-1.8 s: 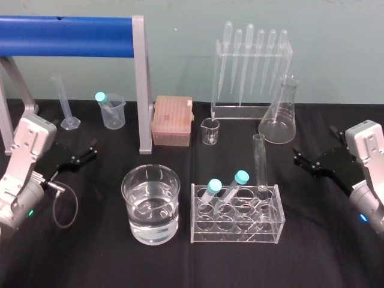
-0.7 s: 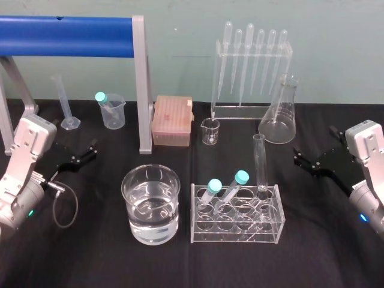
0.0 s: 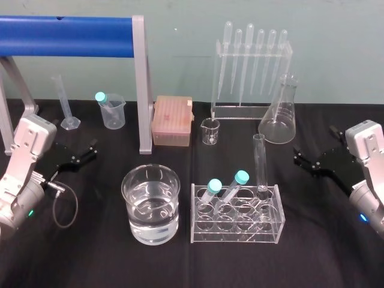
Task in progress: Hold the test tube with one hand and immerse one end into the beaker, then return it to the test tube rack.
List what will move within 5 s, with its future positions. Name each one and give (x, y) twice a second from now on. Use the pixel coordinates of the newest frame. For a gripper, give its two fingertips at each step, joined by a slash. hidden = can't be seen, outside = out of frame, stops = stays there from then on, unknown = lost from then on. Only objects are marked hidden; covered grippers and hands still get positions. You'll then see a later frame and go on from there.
glass test tube: (262, 177) (262, 177) (262, 177) (262, 177) (262, 177) (262, 177) (263, 177) (264, 177) (265, 177) (268, 176) (266, 169)
robot's right gripper: (295, 145)/(328, 128) (298, 116)/(334, 100) (276, 122)/(305, 96) (252, 146)/(275, 120) (243, 153)/(266, 128) (243, 153)/(266, 130) (243, 154)/(266, 130) (244, 152)/(264, 131) (250, 146)/(259, 136) (252, 145)/(258, 138) (255, 138)/(261, 132)

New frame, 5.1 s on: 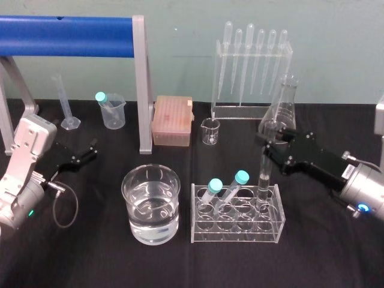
glass test tube: (266, 166) (276, 127) (266, 119) (267, 118) (268, 118) (269, 118) (265, 116) (226, 103) (172, 112) (159, 136) (151, 153)
robot's right gripper: (257, 133)/(263, 127) (272, 91)/(278, 86) (262, 86)/(268, 80) (263, 85)/(269, 79) (263, 84)/(270, 79) (264, 84)/(270, 79) (260, 82)/(266, 77) (217, 69)/(222, 62) (158, 77)/(161, 67) (144, 101)/(146, 92) (131, 127)/(133, 118)

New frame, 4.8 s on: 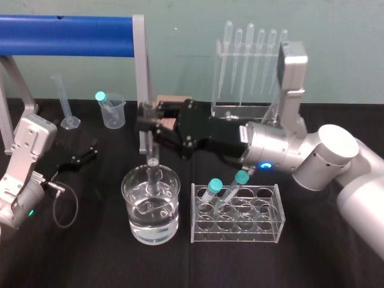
glass test tube: (152, 150) (150, 157) (149, 164) (148, 168) stops
robot's right gripper: (134, 121)/(136, 112) (130, 132)/(131, 123) (128, 144)/(130, 135) stops

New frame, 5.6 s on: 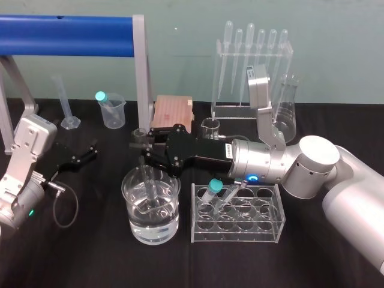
glass test tube: (148, 167) (148, 167) (148, 167) (149, 167) (150, 167) (150, 167) (150, 167) (149, 167) (148, 166) (156, 142) (183, 77)
robot's right gripper: (128, 146)/(130, 138) (128, 146)/(130, 138) (128, 146)/(130, 138) (128, 146)/(130, 138) (128, 146)/(130, 138) (128, 146)/(130, 138) (128, 146)/(130, 138) (128, 146)/(130, 138) (128, 146)/(130, 138) (137, 121)/(139, 112) (167, 43)/(170, 32)

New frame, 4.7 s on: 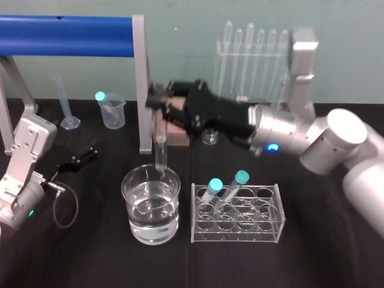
glass test tube: (160, 130) (198, 65) (257, 92) (292, 118) (277, 144) (271, 155) (266, 165) (264, 171) (265, 170) (263, 176) (263, 176)
robot's right gripper: (146, 98)/(148, 89) (192, 25)/(195, 14) (266, 46)/(272, 38) (288, 85)/(294, 79) (269, 110)/(274, 104) (259, 122)/(264, 117) (256, 134)/(261, 129) (253, 141)/(257, 136) (252, 141)/(258, 134) (247, 145)/(261, 129) (249, 133)/(268, 110)

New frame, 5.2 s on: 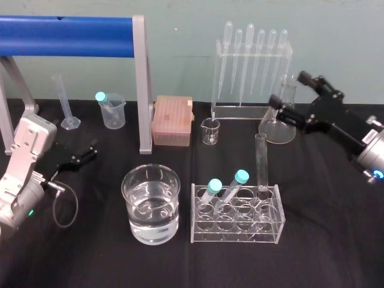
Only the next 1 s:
robot's right gripper: (268, 97)/(295, 76) (287, 136)/(317, 126) (283, 145)/(311, 136)

